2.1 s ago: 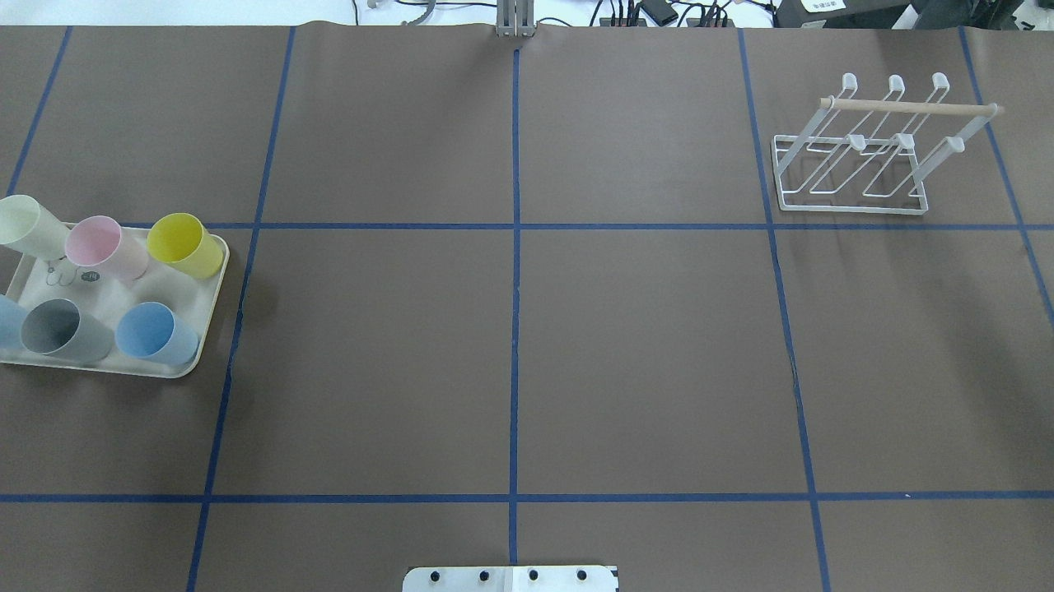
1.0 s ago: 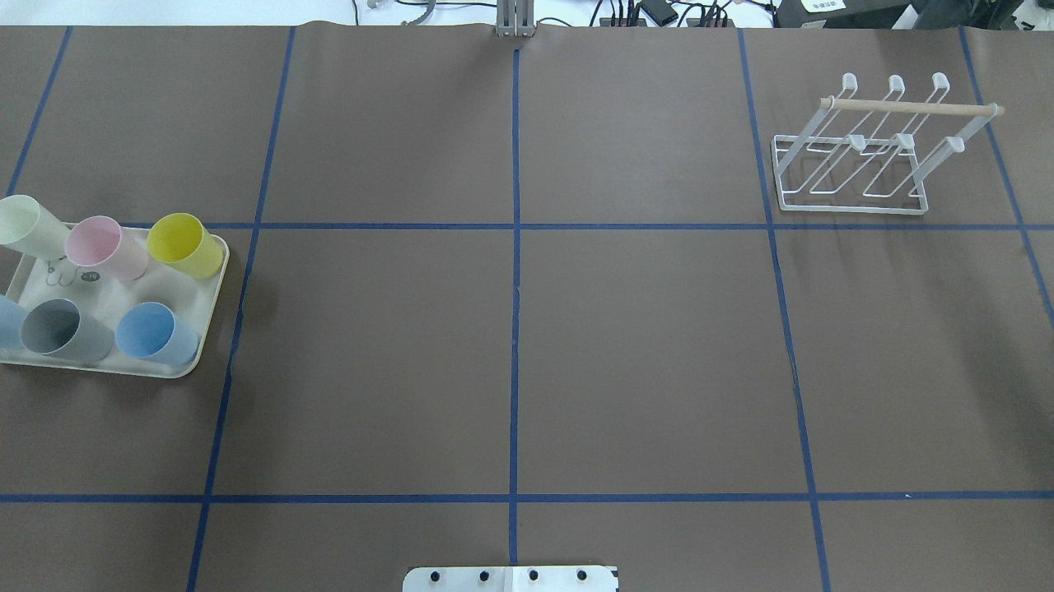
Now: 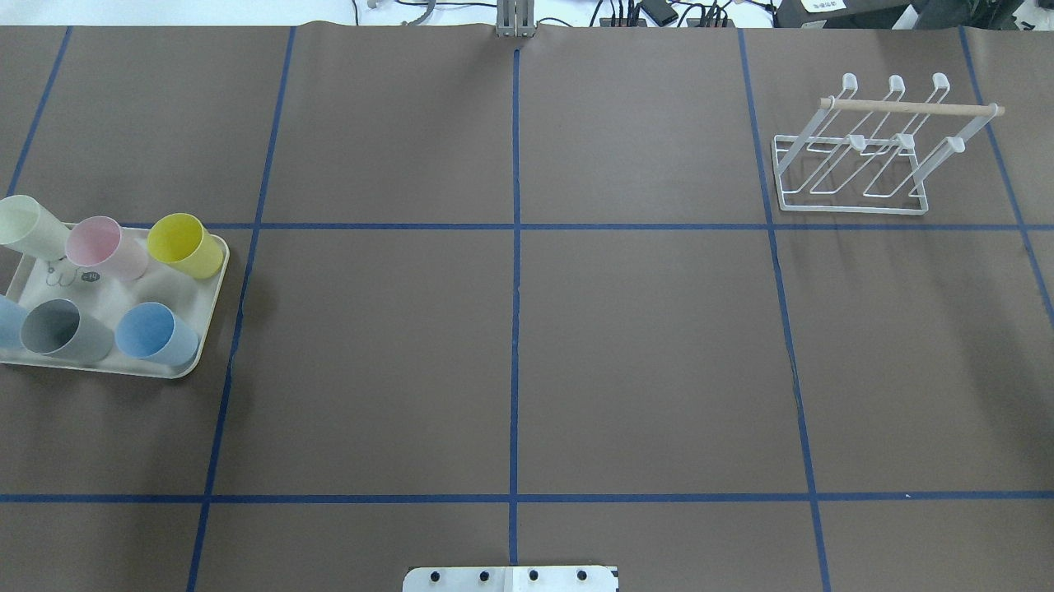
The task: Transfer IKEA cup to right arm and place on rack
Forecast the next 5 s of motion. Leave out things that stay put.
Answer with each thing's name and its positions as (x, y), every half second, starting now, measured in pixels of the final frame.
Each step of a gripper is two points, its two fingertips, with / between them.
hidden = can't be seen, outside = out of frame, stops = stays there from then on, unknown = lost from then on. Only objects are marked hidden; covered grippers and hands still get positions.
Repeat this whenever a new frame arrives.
light blue cup: (3, 324) (3, 324) (3, 324) (3, 324) (3, 323) (3, 311) (0, 257) hidden (20, 174) (194, 146) (313, 125)
robot's left gripper: outside outside outside outside outside outside outside outside outside (174, 165)/(175, 164) (335, 143)/(335, 141)
robot's right gripper: outside outside outside outside outside outside (1052, 205)/outside (1034, 182)/outside (925, 119)/(983, 133) (768, 89)/(830, 111) (632, 72)/(690, 126)

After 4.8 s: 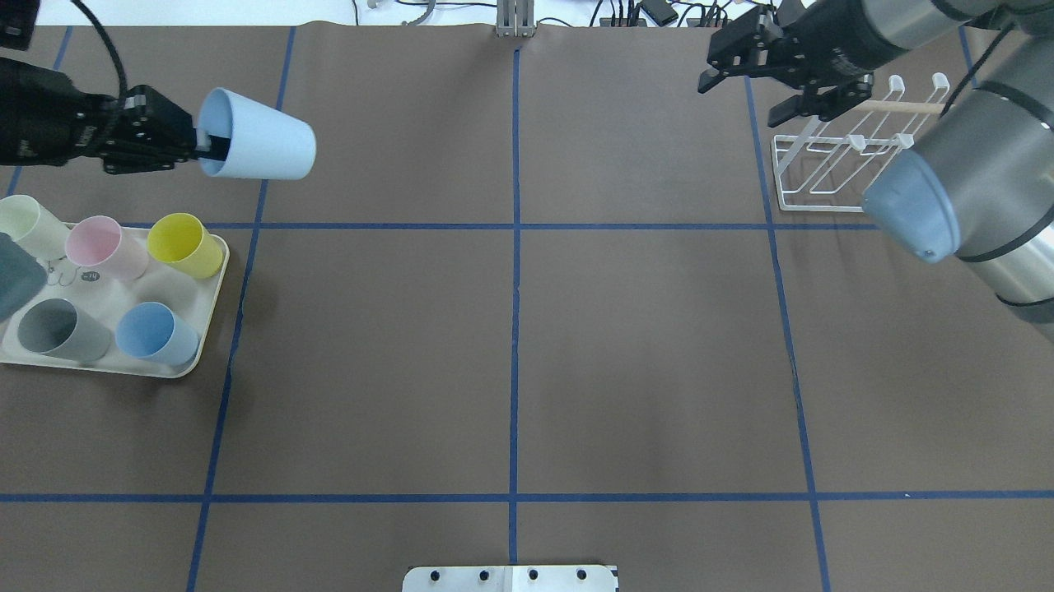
light blue cup: (257, 135) (361, 110) (403, 60) (430, 46) (451, 42) (471, 42) (492, 42) (514, 41) (526, 39) (537, 38) (549, 32)
robot's left gripper: (272, 150)/(272, 149) (358, 138)/(358, 136) (400, 93)/(400, 91) (436, 75)/(436, 72) (451, 75)/(451, 73) (465, 86)/(464, 83) (481, 83)/(480, 81) (507, 77)/(507, 74) (524, 77)/(524, 74) (527, 75)/(527, 73) (528, 88)/(526, 61)
robot's right gripper: (682, 87)/(745, 122) (607, 35)/(653, 110) outside/(599, 85) outside/(585, 83) outside/(582, 85) outside/(579, 77) outside/(573, 72) outside/(570, 77) outside/(566, 82) outside/(564, 82) outside/(554, 69)

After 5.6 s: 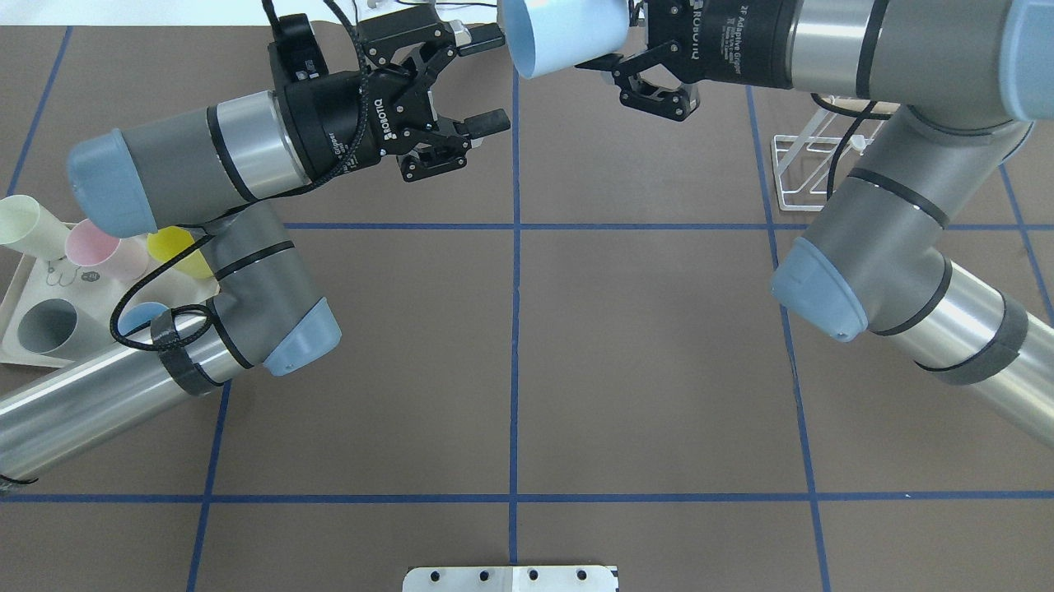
light blue cup: (563, 25) (680, 20) (777, 22) (797, 47) (818, 72) (831, 82) (864, 113) (876, 128) (876, 133) stops
robot's left gripper: (508, 114)/(501, 37) (484, 121)/(482, 57) (480, 127)/(479, 65) stops
robot's right gripper: outside/(578, 58) outside/(695, 32) outside/(805, 19) (814, 17)/(860, 39) (814, 44)/(862, 62) (826, 55)/(873, 72) (855, 84)/(903, 100) (868, 101)/(916, 117) (867, 105)/(916, 121) stops

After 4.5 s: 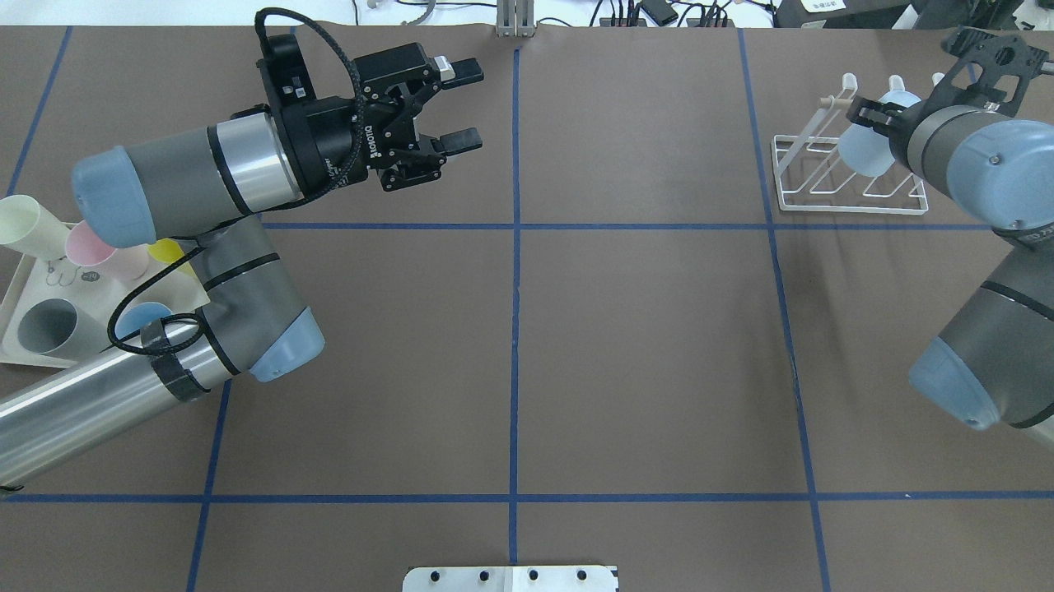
light blue cup: (876, 135) (874, 137) (873, 140) (870, 148) (857, 160) (840, 162) stops
robot's left gripper: (481, 133)/(481, 71) (481, 132)/(480, 70) (480, 133)/(480, 70) (480, 132)/(480, 70) (480, 132)/(480, 70) (477, 130)/(477, 68) (384, 109)/(392, 65) (174, 48)/(206, 41) outside/(12, 64) outside outside
robot's right gripper: (867, 108)/(915, 123) (866, 109)/(914, 124) (864, 113)/(912, 127) (860, 123)/(908, 136) (854, 134)/(901, 146) (832, 128)/(897, 146) (812, 120)/(877, 139) (792, 134)/(857, 156) (787, 146)/(852, 168) (790, 149)/(855, 171) (786, 155)/(851, 176)

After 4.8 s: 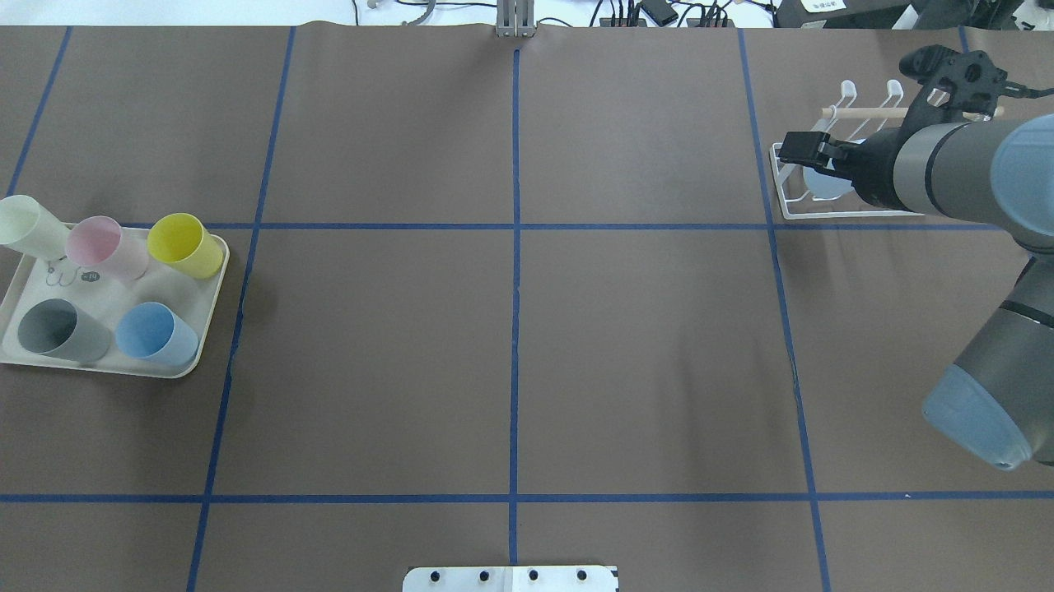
cream white cup: (31, 227) (31, 227) (31, 227) (31, 227) (32, 226) (29, 213) (22, 164) (67, 118) (240, 105) (354, 97) (461, 104)
robot's left gripper: outside outside outside outside/(13, 204) (3, 207)/(30, 219) (21, 209)/(22, 210) outside (20, 101)/(22, 102) (215, 117)/(216, 116) (384, 126)/(385, 124) (479, 144)/(478, 141)
robot's right gripper: (788, 152)/(853, 174) (785, 155)/(850, 177) (785, 155)/(850, 177) (785, 156)/(849, 178) (784, 159)/(848, 180) (778, 173)/(842, 194) (784, 172)/(848, 195) (794, 170)/(857, 194) (810, 172)/(873, 199) (796, 161)/(855, 197) (740, 98)/(788, 159)

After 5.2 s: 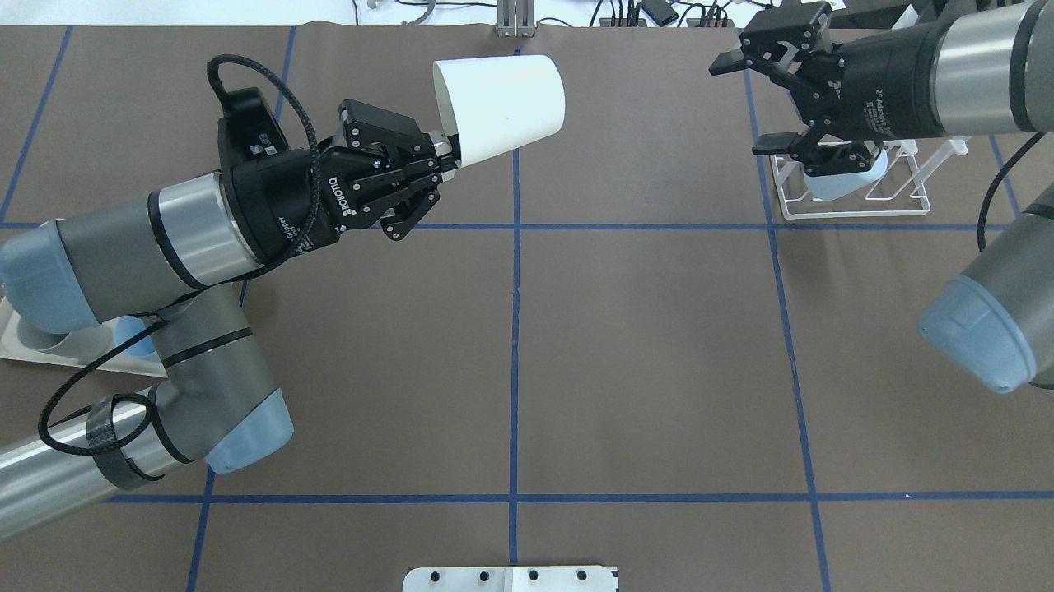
cream white cup: (499, 109) (500, 98) (500, 88) (512, 80) (531, 79) (542, 84) (559, 92) (576, 105) (581, 109) stops
robot's left gripper: (481, 143)/(480, 141) (487, 137)/(486, 134) (486, 125)/(485, 122) (492, 121)/(491, 118) (516, 117)/(516, 114) (523, 121)/(522, 118) (540, 131)/(540, 128) (557, 143)/(556, 141) (561, 146)/(561, 143) stops
robot's right gripper: (719, 72)/(758, 143) (700, 30)/(716, 120) (683, 29)/(681, 127) (642, 46)/(639, 145) (615, 50)/(614, 149) (609, 48)/(609, 147) (600, 39)/(600, 141) (598, 41)/(598, 142) (593, 49)/(593, 140) (592, 50)/(593, 140) (587, 60)/(588, 132)

